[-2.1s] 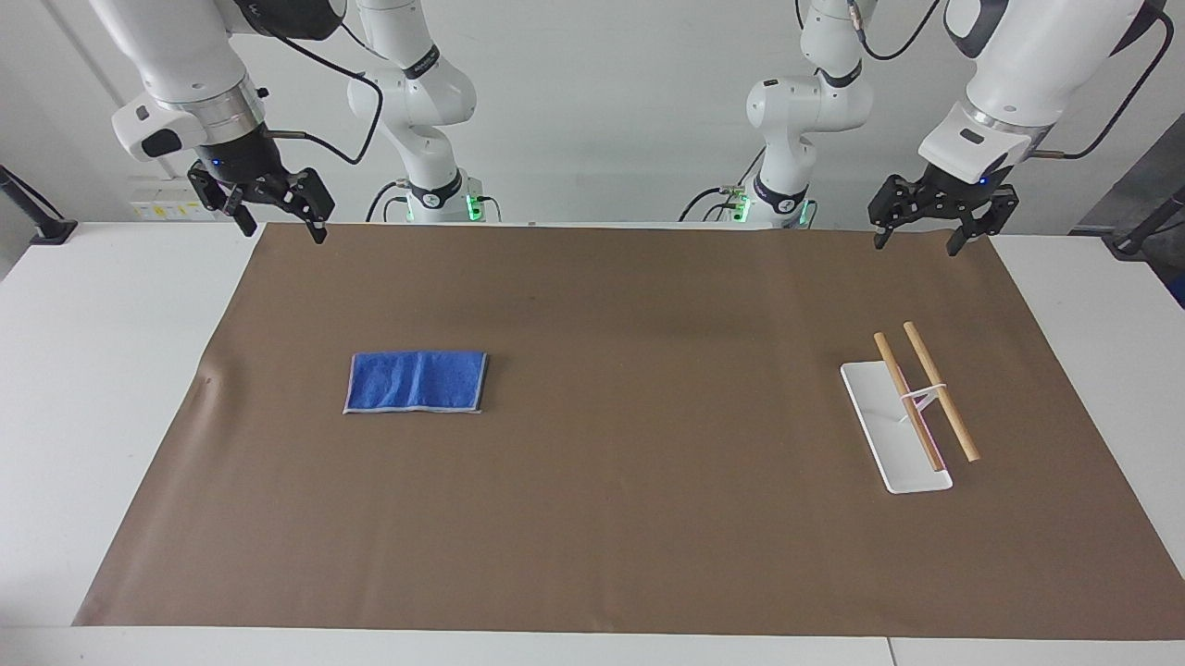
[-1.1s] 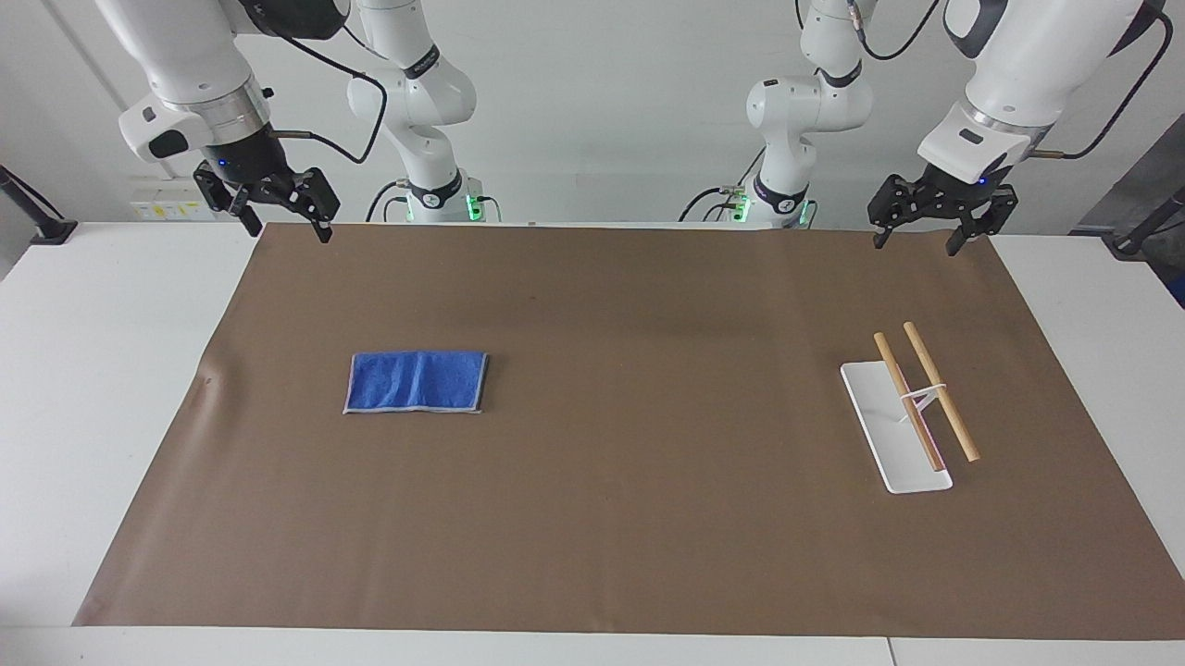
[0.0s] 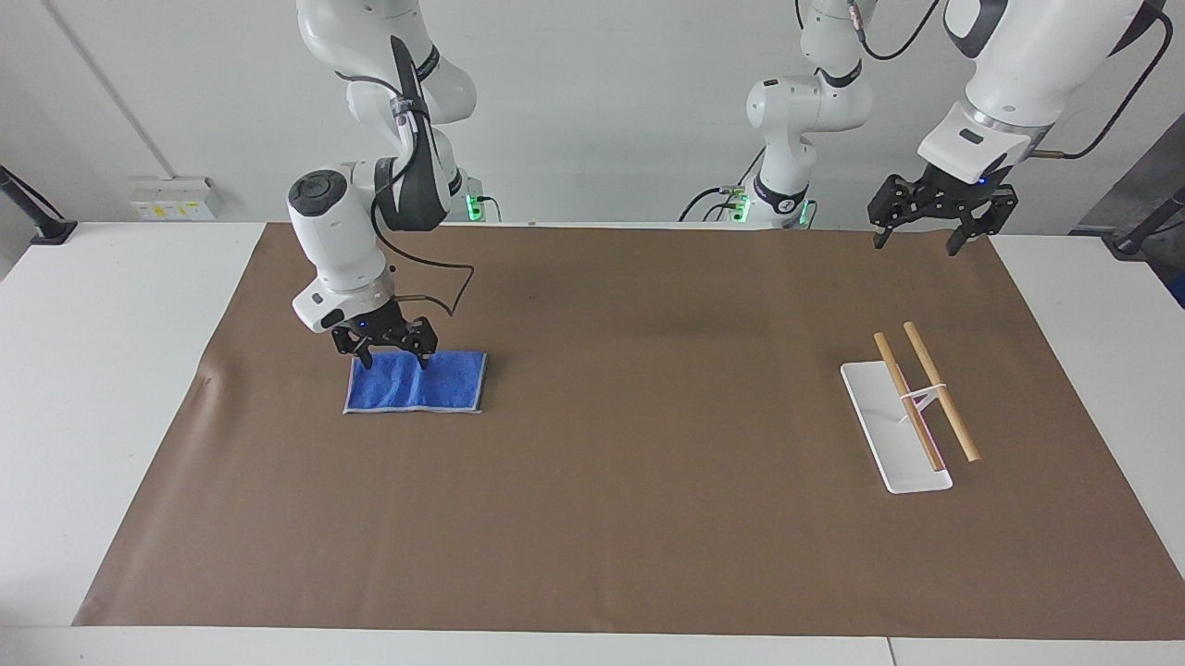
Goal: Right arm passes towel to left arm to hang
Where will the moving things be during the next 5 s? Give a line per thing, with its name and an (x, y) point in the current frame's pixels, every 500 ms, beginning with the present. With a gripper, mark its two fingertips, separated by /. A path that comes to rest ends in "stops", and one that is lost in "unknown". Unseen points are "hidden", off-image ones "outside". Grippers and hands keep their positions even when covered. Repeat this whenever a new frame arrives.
blue towel: (417, 381) (417, 381) (417, 381) (419, 385) (430, 387) (448, 377) (517, 334) (588, 296) (626, 274) stops
robot's left gripper: (882, 244)/(949, 249) (882, 244)/(949, 249) (882, 244)/(949, 249) (882, 244)/(949, 249) (882, 244)/(949, 249) (882, 244)/(949, 249) (870, 245)/(937, 251) (793, 273)/(842, 272) (715, 277)/(744, 267) (660, 273)/(671, 259) (664, 285)/(660, 275)
robot's right gripper: (371, 365)/(423, 365) (381, 383)/(431, 381) (384, 382)/(433, 379) (396, 389)/(424, 387) (420, 389)/(424, 389) (439, 367)/(443, 366) (506, 325)/(510, 323) (571, 285)/(573, 283) (609, 265)/(611, 262) stops

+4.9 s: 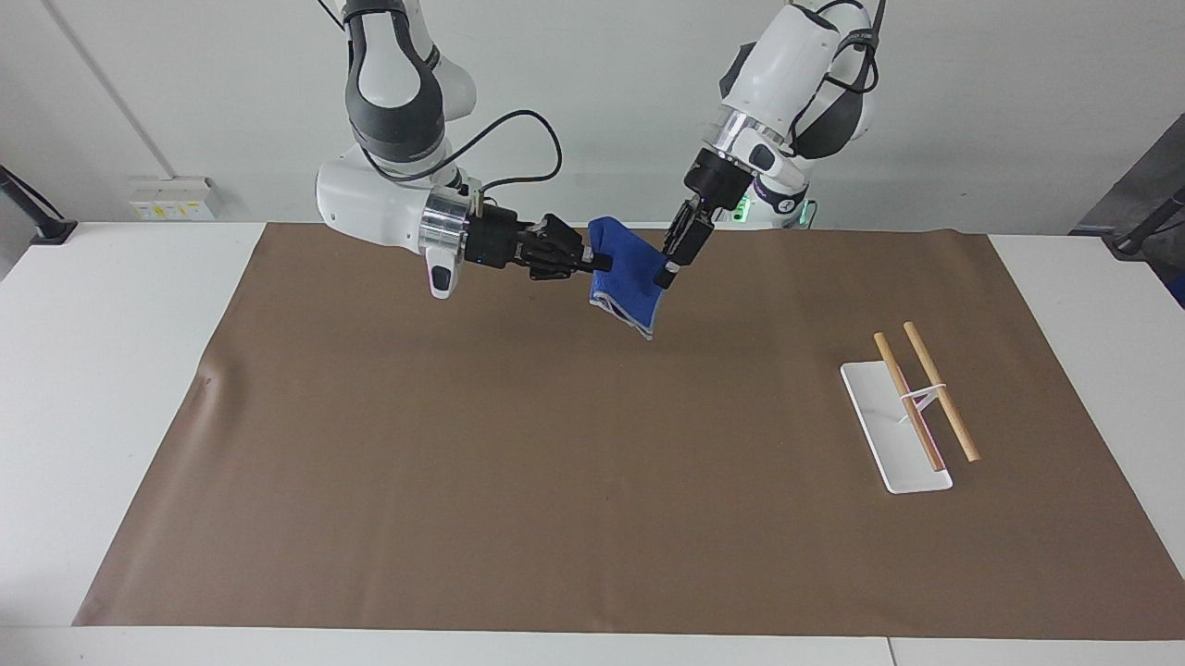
blue towel: (628, 276) (631, 278) (639, 284) (719, 320) (796, 375) (884, 409) (926, 412) (951, 404) (944, 406) (924, 413) (924, 413)
robot's left gripper: (661, 284)/(658, 272) (667, 285)/(666, 285) (681, 292)/(681, 292) (734, 314)/(733, 313) (842, 355)/(842, 355) (921, 396)/(920, 395) (1000, 395)/(999, 395) (1049, 381)/(1048, 381) (1053, 381)/(1034, 376) (1084, 380)/(1016, 361) (980, 375)/(944, 347)
robot's right gripper: (609, 268)/(610, 265) (609, 269)/(610, 266) (607, 275)/(609, 271) (574, 312)/(602, 287) (480, 347)/(531, 330) (393, 346)/(452, 343) (340, 302)/(404, 304) (283, 231)/(349, 238) (280, 224)/(345, 230) stops

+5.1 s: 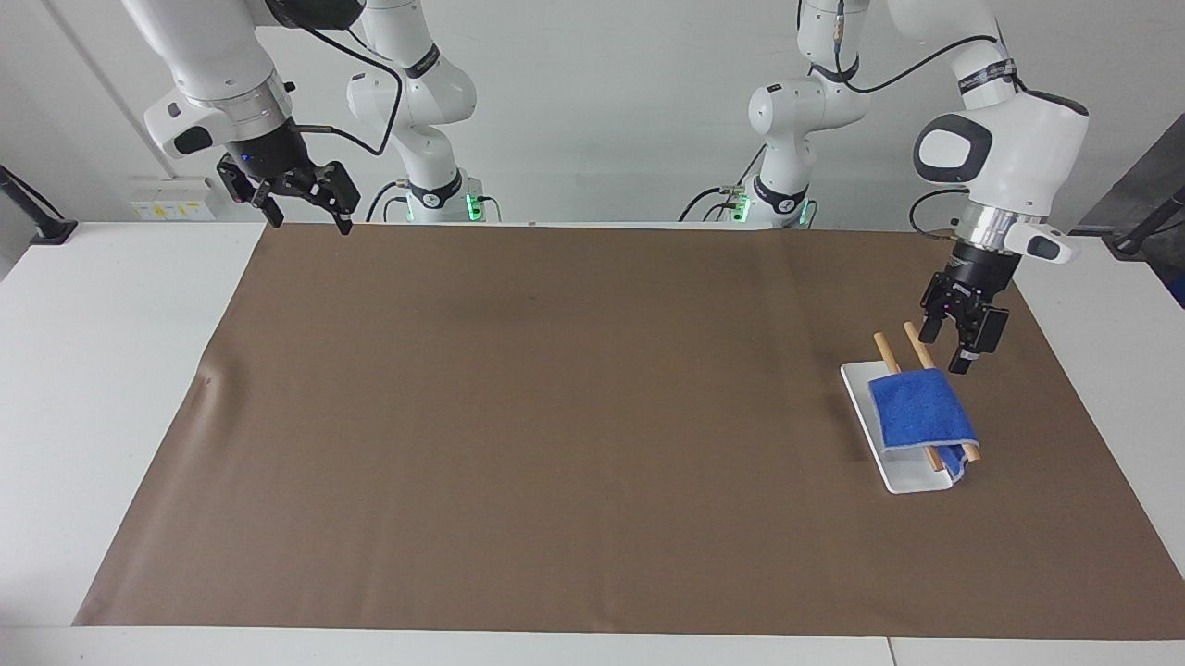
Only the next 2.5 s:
robot's left gripper: (957, 371)/(928, 343) (818, 341)/(841, 320) (825, 304)/(882, 302) (867, 282)/(937, 288) (866, 243)/(935, 255) (895, 245)/(963, 253)

